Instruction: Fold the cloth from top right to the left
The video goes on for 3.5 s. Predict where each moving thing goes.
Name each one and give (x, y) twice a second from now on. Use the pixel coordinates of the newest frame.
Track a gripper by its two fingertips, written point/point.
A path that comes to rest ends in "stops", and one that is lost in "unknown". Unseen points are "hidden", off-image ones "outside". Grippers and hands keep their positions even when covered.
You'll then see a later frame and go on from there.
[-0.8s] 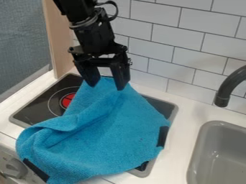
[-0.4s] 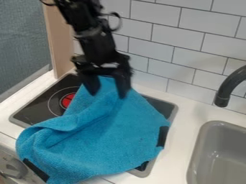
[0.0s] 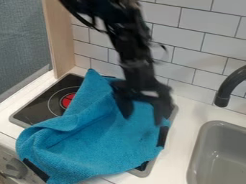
blue cloth: (97, 134) (97, 134) (98, 134) (100, 135) (100, 134) (88, 132) (76, 128) (78, 131)
black robot gripper: (127, 118)/(158, 125) (143, 133)/(171, 141) (155, 143)/(172, 149) (160, 147)/(169, 151) (162, 138)/(169, 140) (120, 112)/(127, 114) (82, 95)/(88, 96) (74, 101)/(85, 103)

